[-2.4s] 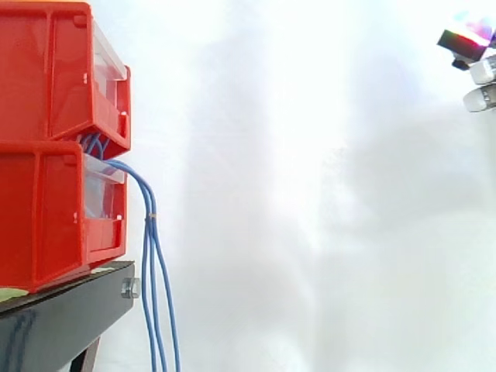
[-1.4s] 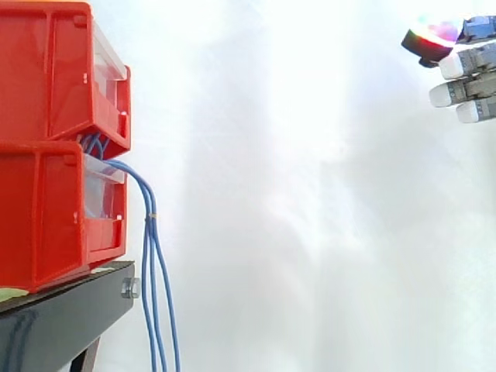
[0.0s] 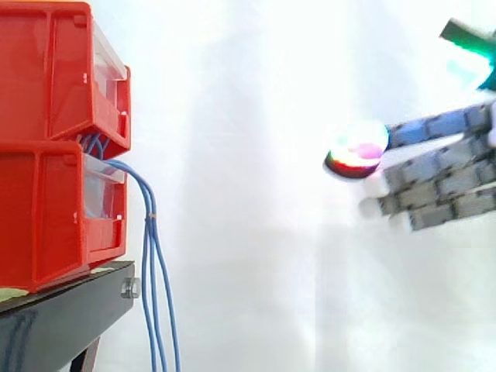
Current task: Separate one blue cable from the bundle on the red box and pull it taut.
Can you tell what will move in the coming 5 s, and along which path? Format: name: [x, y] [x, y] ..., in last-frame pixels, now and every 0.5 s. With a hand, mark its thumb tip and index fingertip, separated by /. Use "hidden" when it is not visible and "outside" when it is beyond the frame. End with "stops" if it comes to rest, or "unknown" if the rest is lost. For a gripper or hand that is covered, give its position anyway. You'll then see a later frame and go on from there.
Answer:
blue cable: [156, 236] [156, 236] [156, 236] [156, 236] [161, 236] [167, 235] [174, 231] [186, 229] [202, 215] [217, 190] [231, 170]
tied blue cable bundle: [149, 239] [149, 239] [149, 239] [149, 239] [152, 239] [157, 237] [162, 235] [172, 234] [179, 226] [181, 213] [185, 204]
five-fingered robot hand: [457, 68]/[344, 147] [389, 101]/[284, 178] [327, 122]/[228, 194] [269, 151]/[171, 222] [240, 183]/[147, 265] [235, 197]/[154, 281] [230, 190]/[159, 273] [225, 187]/[174, 270] [225, 171]/[185, 240] [226, 142]/[190, 187] [230, 120]/[197, 150]

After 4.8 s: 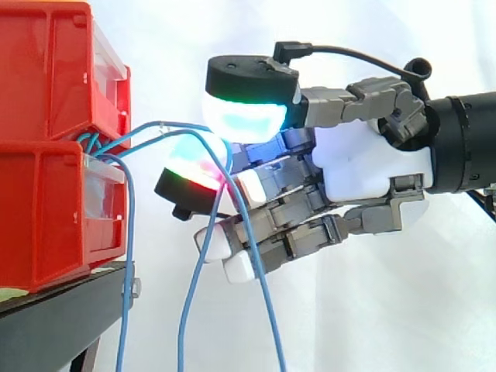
blue cable: [226, 175] [238, 162] [252, 151] [277, 153] [300, 151] [317, 132] [311, 139] [290, 165] [282, 159] [277, 145] [277, 145]
tied blue cable bundle: [182, 205] [190, 201] [196, 198] [195, 198] [188, 203] [157, 230] [143, 239] stops
five-fingered robot hand: [226, 124]/[192, 155] [235, 113]/[205, 142] [247, 107]/[220, 134] [271, 116]/[244, 143] [295, 123]/[270, 149] [322, 117]/[300, 145] [326, 134]/[303, 160] [313, 166]/[287, 189] [304, 161]/[277, 183] [298, 147]/[268, 167] [298, 147]/[268, 167]

